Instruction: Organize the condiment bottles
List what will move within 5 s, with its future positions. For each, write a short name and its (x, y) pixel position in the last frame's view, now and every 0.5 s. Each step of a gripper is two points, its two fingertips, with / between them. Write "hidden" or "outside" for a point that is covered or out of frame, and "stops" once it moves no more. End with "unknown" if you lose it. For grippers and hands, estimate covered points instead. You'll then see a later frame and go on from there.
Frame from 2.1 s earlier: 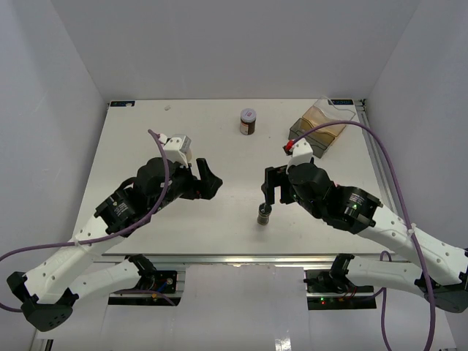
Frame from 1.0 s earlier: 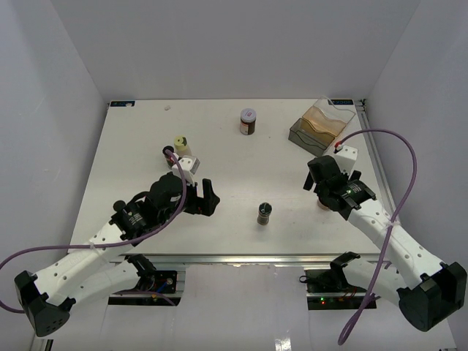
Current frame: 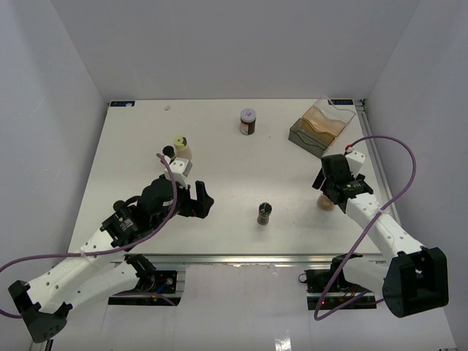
pink-capped bottle: (330, 196) (329, 191) (330, 153) (335, 99) (341, 94) (334, 96) (329, 103) stops
robot's left gripper: (190, 194)/(213, 200) (190, 195)/(213, 201) (187, 197)/(209, 203) (188, 199)/(210, 205) (187, 199)/(209, 204) (188, 200)/(210, 205) (189, 201)/(211, 206) (189, 201)/(211, 206) (188, 200)/(211, 206) (186, 200)/(209, 204) (180, 196)/(202, 201)
robot's right gripper: (323, 184)/(344, 193) (326, 188)/(339, 193) (325, 132)/(340, 136) (336, 89)/(350, 93) (340, 89)/(353, 92) (332, 94)/(344, 96) (327, 99)/(338, 101) (320, 100)/(339, 104) (320, 99)/(340, 103) (260, 137)/(283, 134) (257, 183)/(279, 175)

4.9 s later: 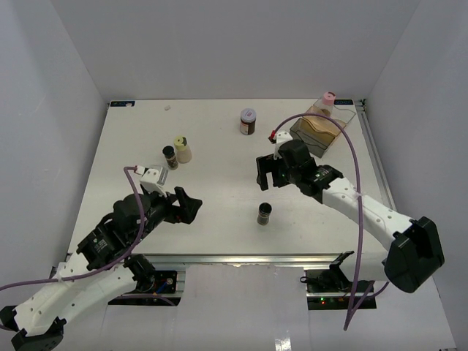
black-capped dark spice shaker: (264, 214) (264, 214) (264, 214) (265, 205) (274, 161) (319, 104) (327, 107) (317, 107) (314, 110) stops
robot's right gripper: (257, 180)/(279, 173) (255, 201)/(275, 191) (256, 210)/(274, 200) (260, 210)/(269, 205) (273, 145)/(285, 142) (315, 100)/(327, 101) (323, 102)/(333, 104) (316, 103)/(326, 105) (312, 105)/(322, 106) (310, 110)/(320, 111) (308, 110)/(323, 111)

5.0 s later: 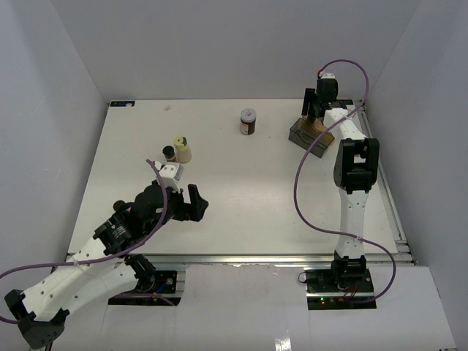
white-lidded brown jar: (248, 121) (248, 121) (248, 121) (248, 121) (248, 121) (279, 126) (312, 131) (316, 131) (314, 130) stops
robot's right gripper: (307, 111)/(323, 112) (306, 90)/(327, 90) (244, 111)/(264, 104) (240, 124)/(259, 117) (240, 122)/(253, 117) (257, 124)/(272, 118) (310, 118)/(328, 116) (310, 126)/(327, 126) (308, 122)/(325, 122) (307, 123)/(323, 124) (305, 130)/(320, 130)

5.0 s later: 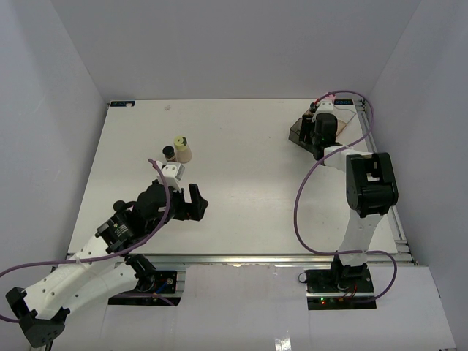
black-capped brown spice shaker: (124, 211) (124, 211) (124, 211) (124, 211) (124, 211) (124, 211) (124, 211) (124, 211) (123, 211) (167, 191) (224, 175)
robot's left gripper: (184, 198)/(207, 202) (184, 198)/(207, 202) (171, 195)/(196, 194) (147, 182)/(172, 171) (117, 186)/(136, 168) (109, 204)/(122, 184) (110, 213)/(120, 195) (116, 219)/(126, 203) (117, 214)/(124, 204) (158, 192)/(169, 187) (219, 173)/(230, 173)
robot's right gripper: (304, 130)/(320, 130) (303, 127)/(321, 127) (307, 108)/(329, 109) (287, 130)/(309, 128) (280, 136)/(302, 132) (280, 136)/(302, 132) (279, 137)/(301, 133) (279, 138)/(301, 134) (279, 138)/(301, 134) (279, 139)/(301, 135) (289, 133)/(312, 131)

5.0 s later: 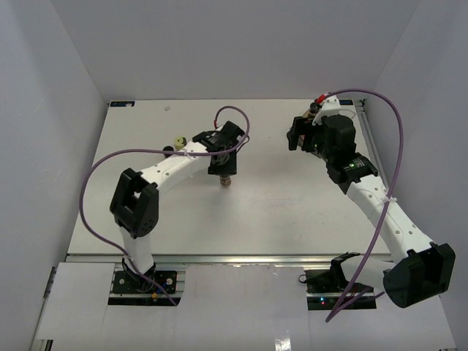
black-capped brown spice shaker: (224, 175) (246, 172) (246, 174) (246, 174) (246, 174) (246, 174) (246, 174) (254, 162) (284, 121) (322, 114) (331, 112)
robot's left gripper: (219, 173)/(230, 173) (241, 168)/(252, 170) (237, 170)/(254, 173) (228, 155)/(252, 157) (158, 179)/(182, 172) (152, 188)/(176, 182) (155, 190)/(179, 185) stops
robot's right gripper: (289, 133)/(312, 131) (296, 138)/(320, 136) (296, 138)/(321, 137) (290, 142)/(313, 138) (252, 156)/(271, 148) (237, 170)/(255, 161) (240, 173)/(256, 165) (245, 169)/(255, 164) (291, 105)/(303, 104) (333, 99)/(345, 100) (329, 110)/(340, 111)

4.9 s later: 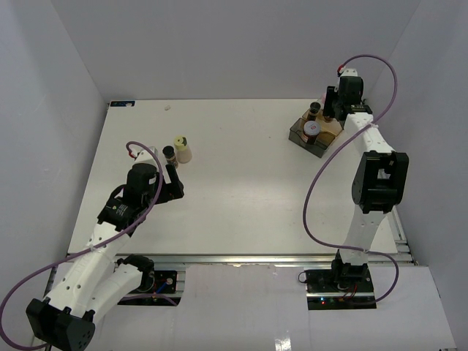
black-capped brown spice shaker: (331, 111) (331, 116) (326, 120) (325, 119) (325, 119) (325, 119) hidden hidden hidden hidden hidden
black-capped speckled spice shaker: (170, 157) (170, 157) (170, 157) (170, 157) (170, 157) (170, 157) (170, 157) (170, 157) (169, 158) (171, 164) (241, 162)
robot's left gripper: (158, 189)/(181, 185) (158, 190)/(182, 185) (158, 189)/(181, 185) (158, 189)/(181, 185) (155, 189)/(179, 184) (155, 163)/(177, 156) (158, 159)/(177, 153) (158, 157)/(175, 153) (162, 156)/(172, 153) (169, 161)/(180, 159) (237, 158)/(248, 159)
robot's right gripper: (328, 110)/(339, 110) (327, 115)/(338, 116) (323, 120)/(333, 121) (319, 117)/(332, 118) (319, 114)/(334, 115) (300, 99)/(316, 97) (265, 115)/(280, 110) (269, 110)/(284, 104) (270, 112)/(285, 106) (273, 113)/(288, 107) (289, 131)/(307, 127)

